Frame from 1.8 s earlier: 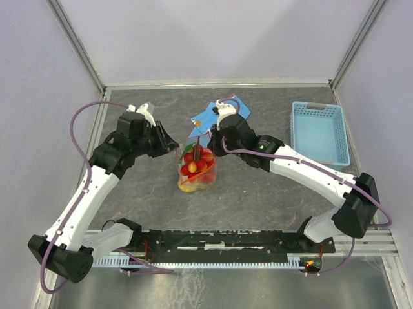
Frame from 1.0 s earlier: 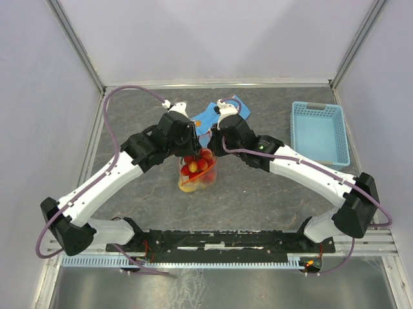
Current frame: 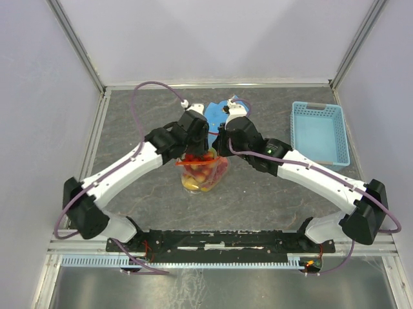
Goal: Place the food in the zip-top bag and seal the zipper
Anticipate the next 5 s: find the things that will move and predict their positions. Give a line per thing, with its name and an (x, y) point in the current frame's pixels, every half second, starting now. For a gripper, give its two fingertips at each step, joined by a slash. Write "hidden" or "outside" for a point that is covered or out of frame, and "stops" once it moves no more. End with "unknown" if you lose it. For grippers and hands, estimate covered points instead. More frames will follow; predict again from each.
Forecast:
clear zip-top bag of fruit: (203, 165) (203, 164) (202, 164) (198, 164) (195, 164) (194, 163) (193, 163) (196, 164) (203, 170) stops
robot's left gripper: (199, 147)/(208, 147) (172, 152)/(189, 152) (181, 160)/(181, 160) (176, 156)/(176, 156) (175, 154)/(175, 154) (174, 153)/(174, 153) (174, 152)/(174, 152) (174, 152)/(174, 152) (167, 154)/(167, 154) (161, 148)/(175, 154) (194, 132)/(210, 147)
robot's right gripper: (214, 144)/(214, 144) (215, 143)/(215, 143) (216, 142)/(216, 142) (224, 128)/(234, 125) (237, 151)/(245, 138) (229, 163)/(232, 149) (219, 168)/(220, 156) (219, 163)/(219, 163) (228, 158)/(228, 158) (233, 160)/(233, 160) (232, 159)/(232, 159)

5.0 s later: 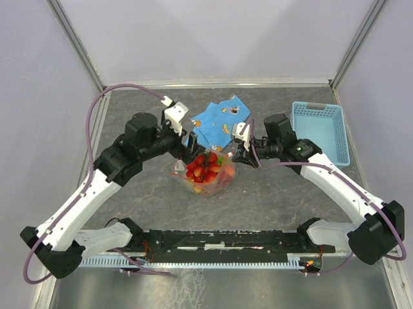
clear zip-top bag of fruit: (206, 171) (206, 171) (205, 171) (205, 171) (206, 171) (207, 171) (208, 172) (209, 172) (213, 173) (221, 173) (227, 168)
robot's left gripper: (188, 133)/(205, 148) (217, 140)/(228, 157) (220, 153)/(226, 163) (222, 158)/(222, 158) (222, 159)/(222, 159) (220, 154)/(224, 161) (228, 151)/(231, 158) (233, 158)/(233, 158) (227, 158)/(227, 158) (209, 159)/(209, 159) (195, 163)/(195, 163)
robot's right gripper: (232, 160)/(232, 160) (232, 159)/(232, 159) (232, 158)/(232, 158) (229, 158)/(230, 154) (225, 157)/(225, 157) (228, 158)/(228, 158) (229, 159)/(229, 159) (229, 160)/(229, 160) (237, 156)/(237, 156) (251, 151)/(251, 151) (260, 146)/(260, 146)

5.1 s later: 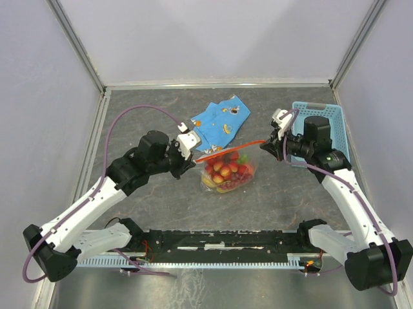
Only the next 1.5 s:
clear zip-top bag of fruit: (228, 167) (222, 167) (222, 169) (221, 173)
robot's left gripper: (194, 163)/(194, 163) (188, 161)/(188, 161) (178, 151)/(191, 158) (121, 146)/(145, 144)
robot's right gripper: (261, 145)/(261, 145) (263, 142)/(263, 142) (261, 139)/(278, 127) (299, 136)/(325, 139)

